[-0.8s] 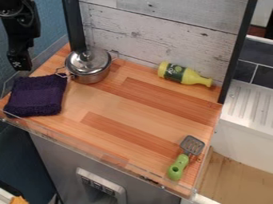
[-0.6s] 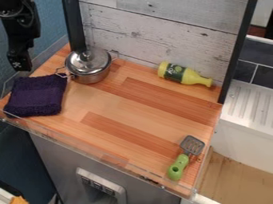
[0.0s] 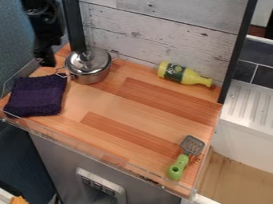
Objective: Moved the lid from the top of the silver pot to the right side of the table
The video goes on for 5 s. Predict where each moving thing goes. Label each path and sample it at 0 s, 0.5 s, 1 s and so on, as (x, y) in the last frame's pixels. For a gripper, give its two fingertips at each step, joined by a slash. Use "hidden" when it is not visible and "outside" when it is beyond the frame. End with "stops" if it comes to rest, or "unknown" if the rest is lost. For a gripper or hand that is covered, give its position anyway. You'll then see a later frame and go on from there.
silver pot lid: (88, 60) (88, 60) (88, 60) (87, 59) (94, 59) (112, 61) (130, 63) (150, 81) (171, 98) (188, 112) (189, 112)
black robot gripper: (47, 67)/(55, 60) (73, 66)/(80, 56) (89, 65)/(93, 55) (88, 63)/(91, 57) (95, 63)/(98, 57) (113, 66)/(115, 59) (130, 68)/(133, 62) (150, 85)/(152, 78) (169, 101)/(172, 95) (186, 114)/(189, 108) (185, 116)/(192, 103)

